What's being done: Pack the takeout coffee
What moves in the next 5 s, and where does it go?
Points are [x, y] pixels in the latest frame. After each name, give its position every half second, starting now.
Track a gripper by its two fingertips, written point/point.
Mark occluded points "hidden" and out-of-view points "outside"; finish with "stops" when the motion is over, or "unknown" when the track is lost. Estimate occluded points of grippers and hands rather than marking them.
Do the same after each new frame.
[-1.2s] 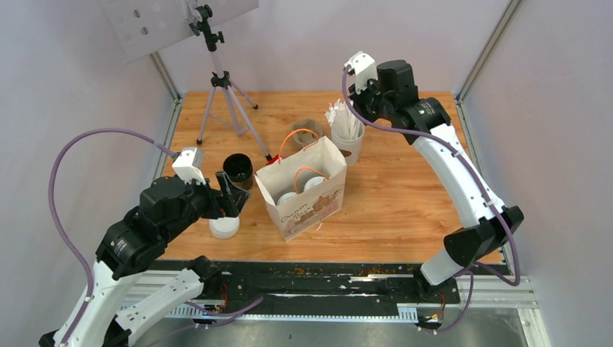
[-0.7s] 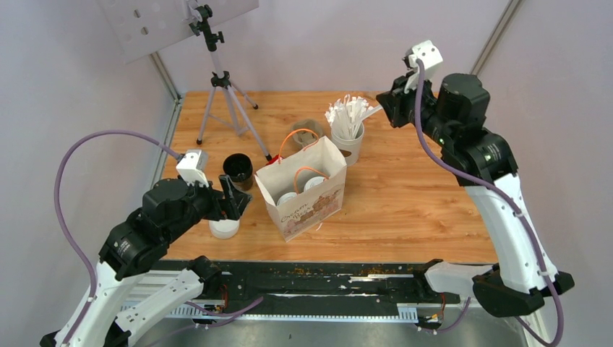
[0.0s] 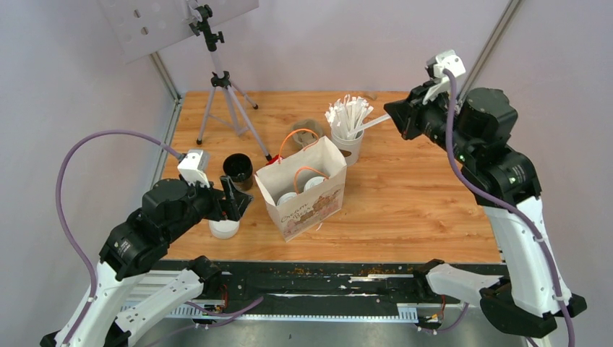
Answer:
white wrapped straw: [370, 125] [349, 144] [311, 164] [297, 179] [300, 190] stops
robot's right gripper: [387, 104]/[388, 104] [373, 122]/[374, 122] [326, 138]/[327, 138] [305, 147]/[312, 145] [335, 120]/[349, 113] [338, 139]/[349, 128] [335, 134]/[346, 120] [332, 129]/[338, 120] [333, 121]/[334, 120] [338, 115]/[339, 114] [346, 105]/[347, 104]

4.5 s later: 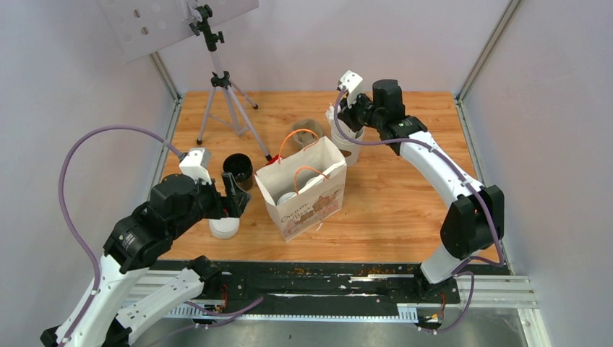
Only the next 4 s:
white wrapped straw: [349, 129] [353, 125] [366, 119] [371, 129] [346, 147] [322, 163] [306, 186] stops
robot's left gripper: [222, 194]/[249, 195] [223, 193]/[251, 194] [224, 187]/[252, 189] [222, 182]/[251, 188] [223, 185]/[251, 193] [223, 186]/[251, 193] [216, 185]/[245, 192] [210, 180]/[239, 187] [198, 179]/[228, 186]
robot's right gripper: [338, 115]/[339, 114] [348, 102]/[349, 102] [373, 80]/[374, 80] [407, 98]/[408, 98] [380, 112]/[381, 112] [335, 125]/[336, 125] [313, 137]/[323, 141] [324, 124]/[353, 122] [378, 134]/[412, 132]

